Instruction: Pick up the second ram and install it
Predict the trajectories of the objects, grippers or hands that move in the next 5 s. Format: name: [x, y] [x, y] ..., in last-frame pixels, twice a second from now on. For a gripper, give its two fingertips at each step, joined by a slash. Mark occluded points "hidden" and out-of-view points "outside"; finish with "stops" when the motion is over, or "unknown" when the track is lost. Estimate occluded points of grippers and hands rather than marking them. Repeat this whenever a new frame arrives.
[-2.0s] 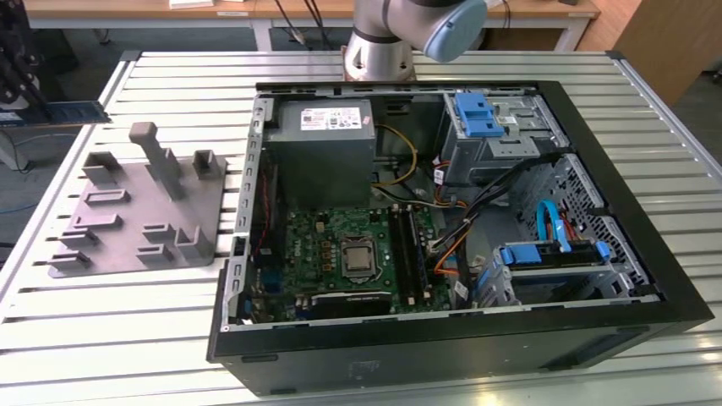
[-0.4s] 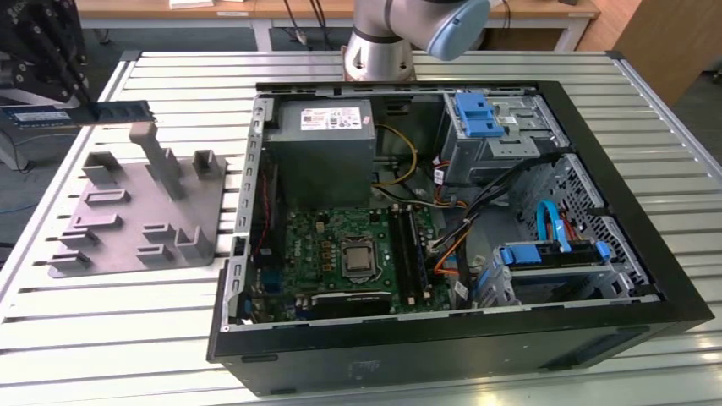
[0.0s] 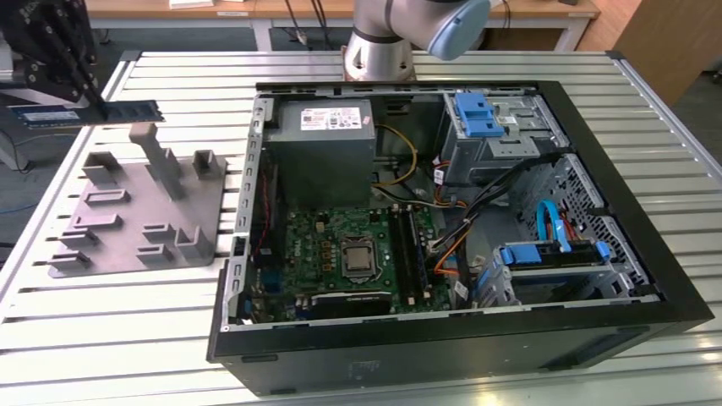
blue RAM stick: [86, 114] [100, 114] [112, 113] [124, 113] [136, 113] [146, 113] [159, 112] [171, 112] [183, 111] [194, 111] [205, 111]
gripper: [101, 125]/[100, 127] [114, 124]/[113, 127] [125, 124]/[124, 127] [136, 124]/[135, 126] [147, 123]/[146, 126] [157, 123]/[157, 126] [168, 122]/[168, 125] [182, 122]/[181, 125] [192, 122]/[191, 124] [203, 121]/[202, 124] [215, 121]/[215, 124]

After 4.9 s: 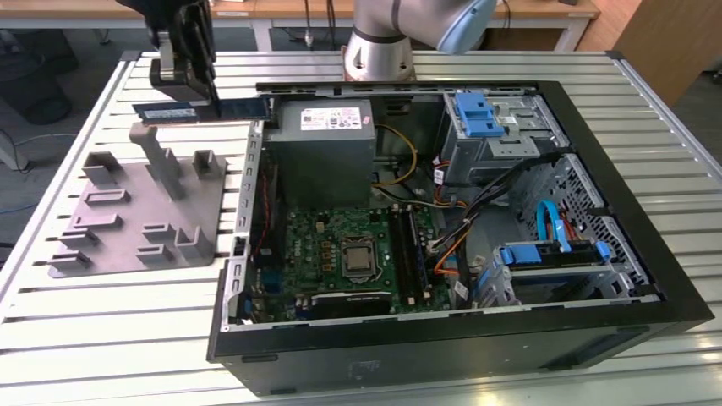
blue RAM stick: [203, 111] [215, 111] [227, 111] [239, 110] [251, 110] [261, 109] [272, 109] [283, 109] [294, 109] [304, 108] [315, 108]
gripper: [213, 121]/[212, 124] [224, 121]/[224, 123] [236, 120]/[236, 123] [247, 120]/[247, 122] [259, 119]/[259, 122] [269, 119]/[269, 122] [279, 119]/[279, 121] [290, 118]/[290, 121] [300, 118]/[300, 120] [309, 118]/[309, 120] [320, 117]/[320, 120]

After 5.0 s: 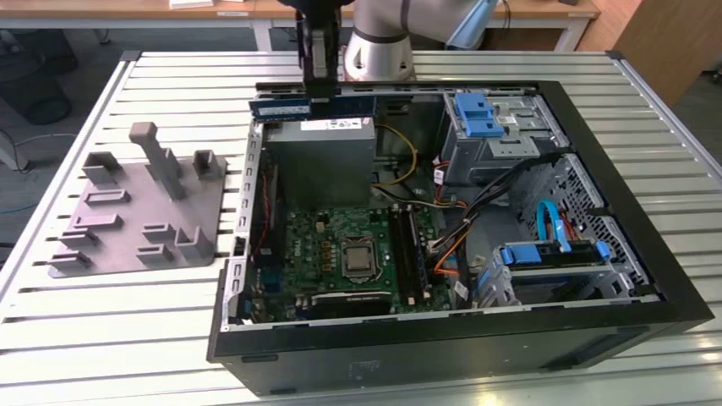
blue RAM stick: [315, 108] [324, 108] [334, 108] [344, 107] [356, 107] [367, 107] [376, 107] [385, 107] [387, 110] [388, 114] [388, 127]
gripper: [320, 117]/[320, 120] [331, 117]/[331, 119] [340, 117]/[340, 119] [349, 116]/[349, 119] [358, 116]/[358, 118] [368, 116]/[368, 118] [378, 115]/[379, 118] [388, 115]/[389, 117] [389, 115]/[390, 117] [390, 123]/[391, 125] [391, 137]/[392, 139]

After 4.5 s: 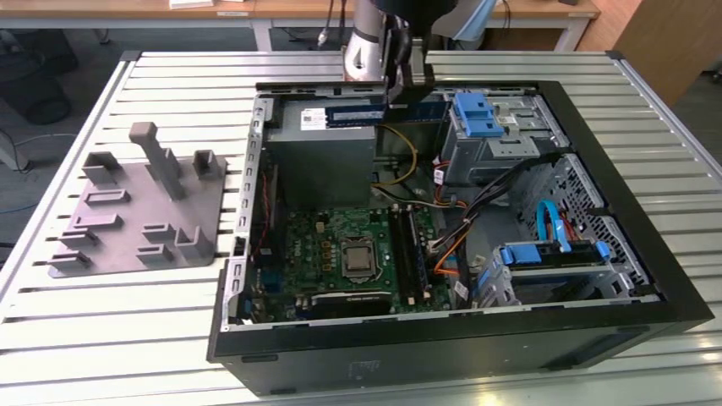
blue RAM stick: [388, 114] [388, 127] [387, 141] [387, 154] [389, 162] [394, 169] [399, 175] [405, 178] [407, 185] [407, 194] [408, 203]
gripper: [390, 123]/[391, 125] [391, 137]/[392, 139] [392, 150]/[393, 153] [392, 162]/[393, 164] [395, 170]/[395, 173] [398, 176]/[398, 179] [404, 181]/[405, 183] [411, 184]/[412, 187] [412, 192]/[413, 195] [414, 205]/[414, 208] [413, 211]/[413, 214]

